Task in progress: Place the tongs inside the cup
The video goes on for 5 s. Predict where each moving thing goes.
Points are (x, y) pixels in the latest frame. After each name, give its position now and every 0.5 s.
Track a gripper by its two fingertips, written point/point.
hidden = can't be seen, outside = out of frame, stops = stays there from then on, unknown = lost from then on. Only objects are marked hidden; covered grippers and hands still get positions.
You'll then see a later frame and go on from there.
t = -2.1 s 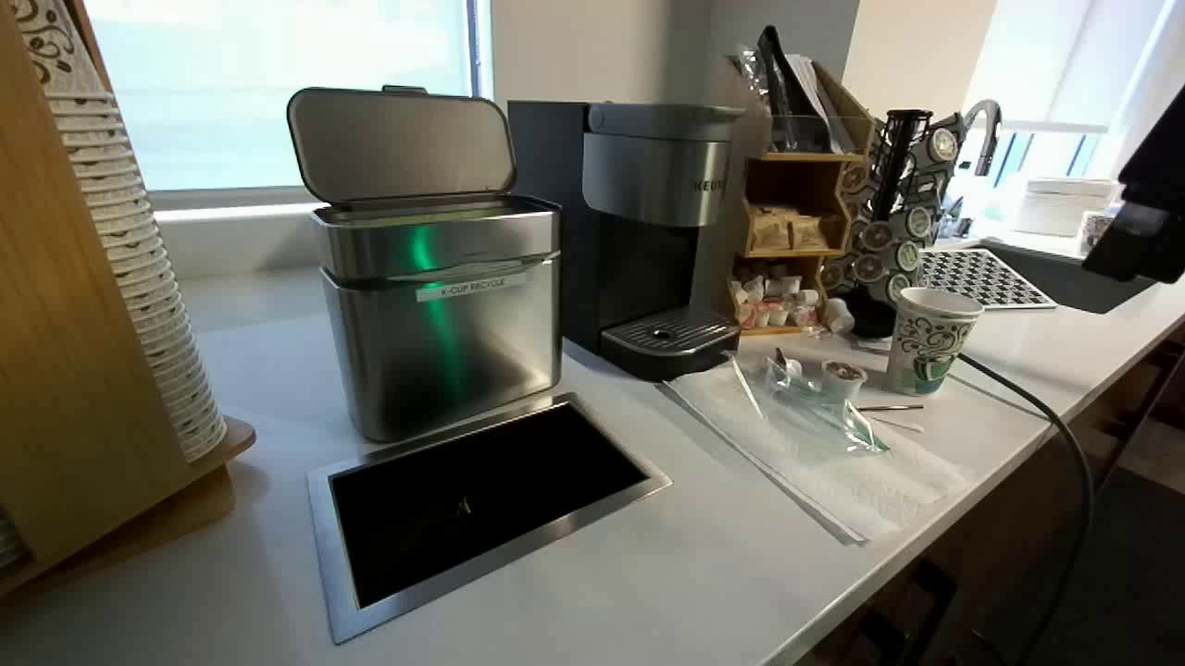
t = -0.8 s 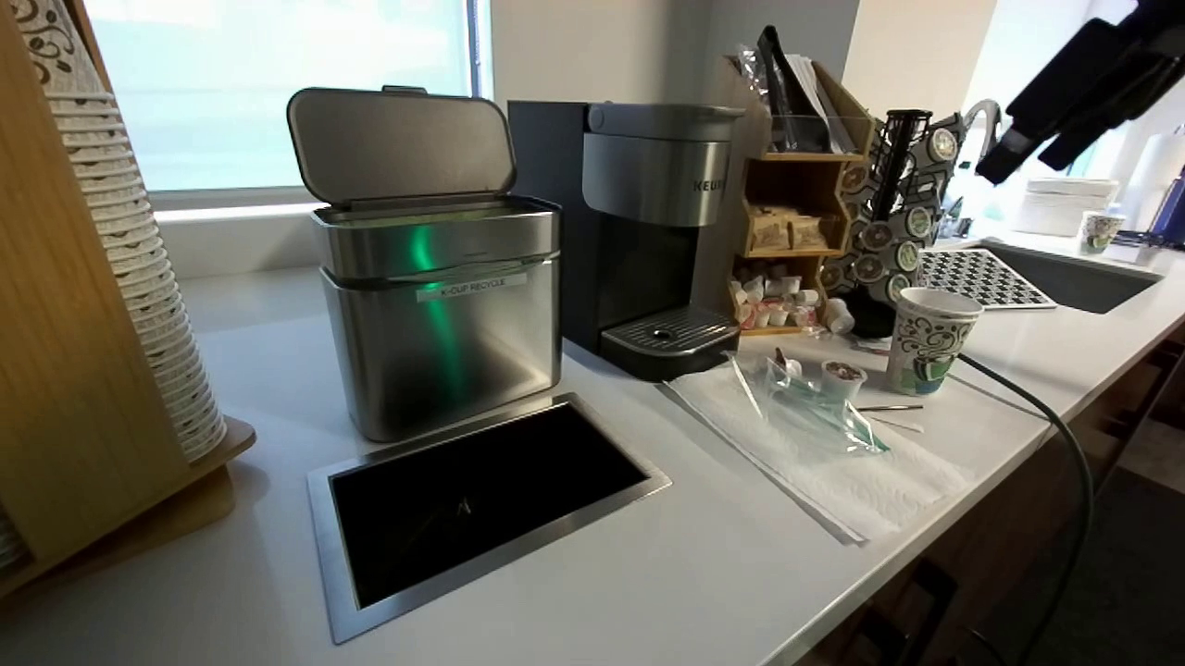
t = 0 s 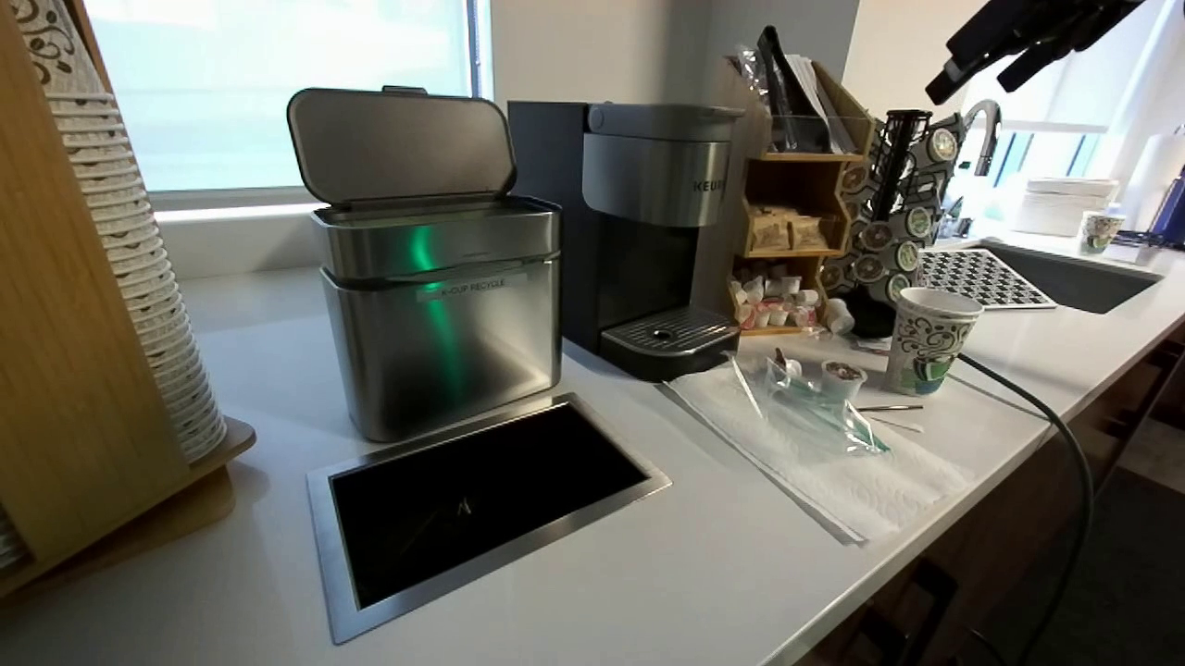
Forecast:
gripper: (1001, 86)/(936, 97) outside/(942, 14) outside/(950, 10) (1004, 0)/outside (965, 25)/(904, 12) (942, 48)/(883, 35) (882, 74)/(828, 62) (857, 77)/(804, 66) (824, 96)/(773, 87) (805, 107)/(764, 101) (783, 101)/(768, 100)

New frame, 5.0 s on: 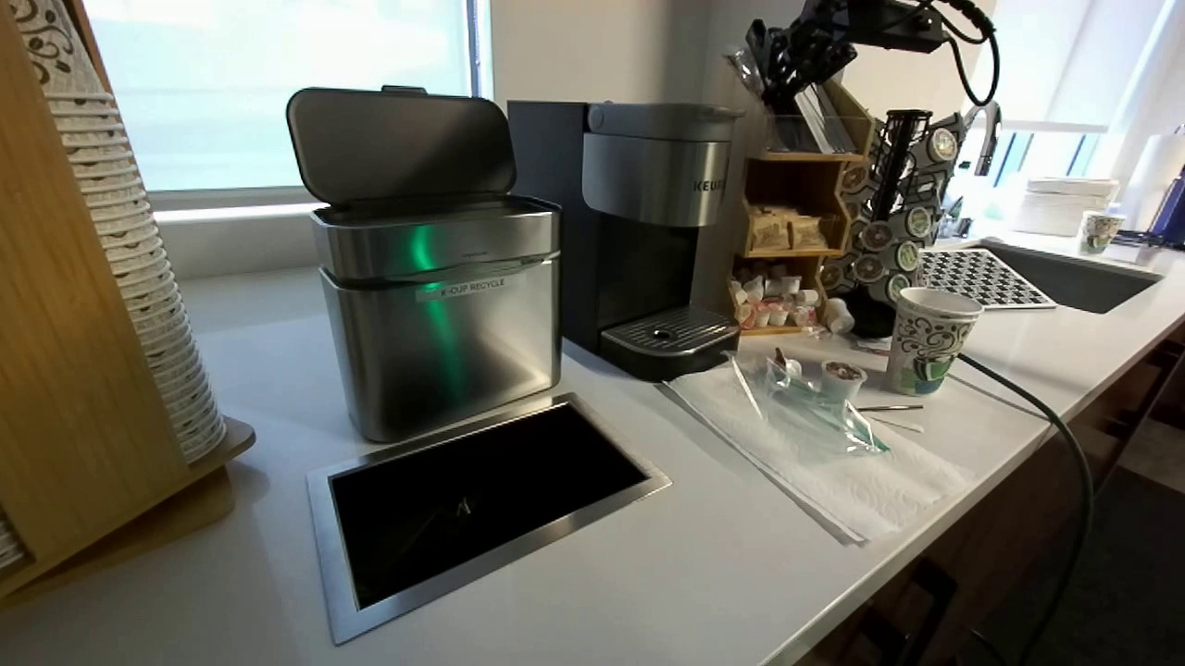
black tongs: (778, 87) (786, 38) (848, 8) (948, 2) (990, 7) (1006, 21) (1009, 78) (1006, 83) (994, 102) (955, 168) (937, 184)
gripper: (783, 101)/(768, 100) (778, 48)/(768, 47) outside outside outside (997, 16)/(983, 14) (1005, 94)/(991, 95) (1005, 86)/(990, 87) (999, 121)/(984, 124) (958, 188)/(944, 192) (949, 202)/(936, 207)

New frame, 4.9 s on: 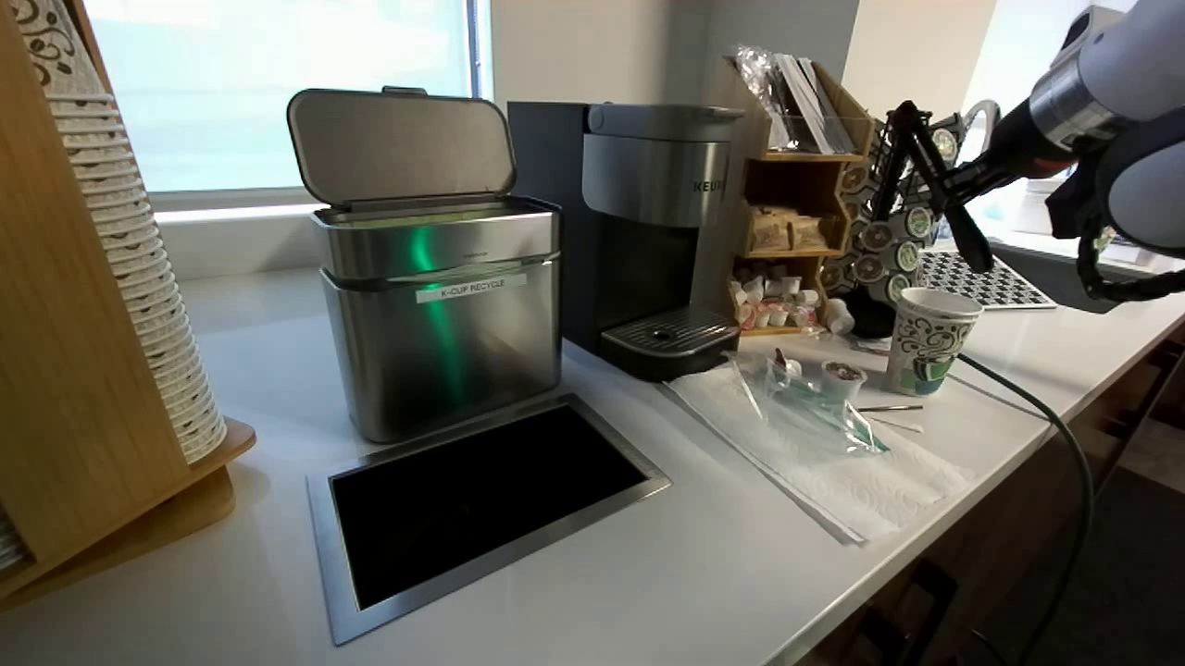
black tongs: (941, 187) (928, 175) (923, 186) (917, 199) (913, 209) (911, 190) (922, 198) (924, 206) (922, 211) (920, 216) (897, 238)
gripper: (948, 204)/(935, 208) (934, 195)/(921, 200) (910, 206)/(897, 209) (914, 233)/(901, 237) (918, 225)/(905, 229) (918, 203)/(903, 208) (928, 214)/(912, 218) (933, 213)/(917, 218) (936, 208)/(920, 213) (925, 223)/(910, 227) (904, 252)/(890, 256)

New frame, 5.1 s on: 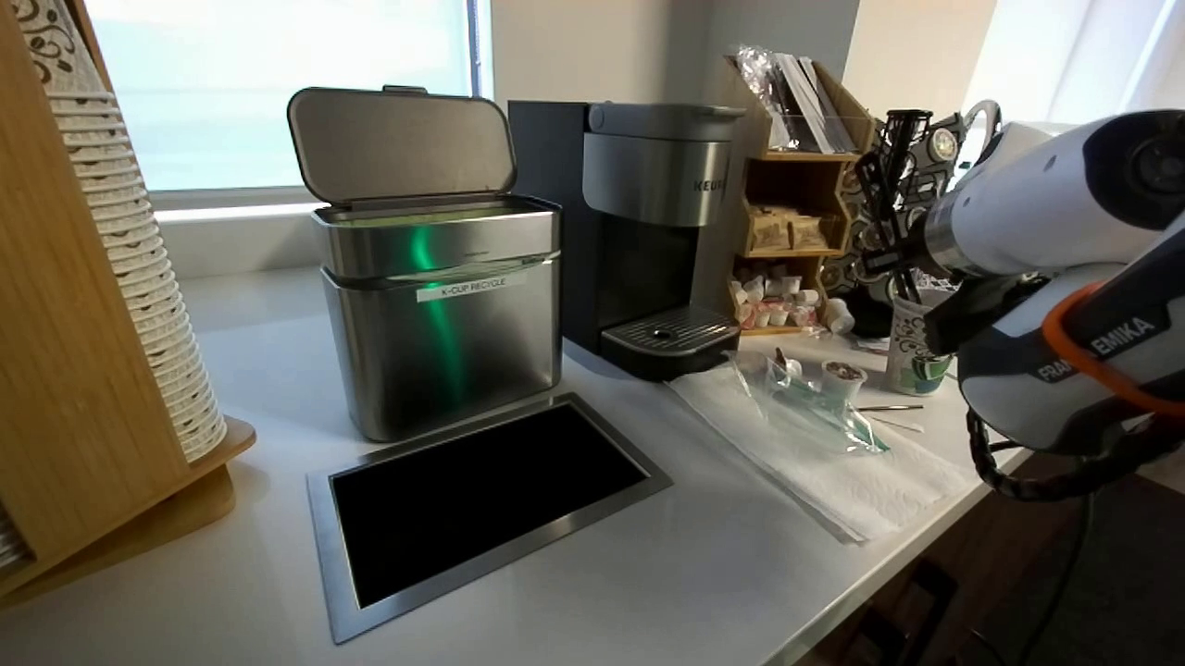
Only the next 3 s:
black tongs: (891, 244) (903, 253) (915, 263) (923, 265) (923, 264) (883, 277) (850, 281)
patterned paper cup: (931, 340) (931, 340) (931, 340) (933, 343) (928, 346) (911, 340) (894, 333)
gripper: (900, 258)/(885, 262) (910, 270)/(895, 274) (920, 275)/(904, 279) (940, 275)/(912, 282) (971, 267)/(897, 290) (966, 260)/(889, 288) (951, 242)/(875, 274)

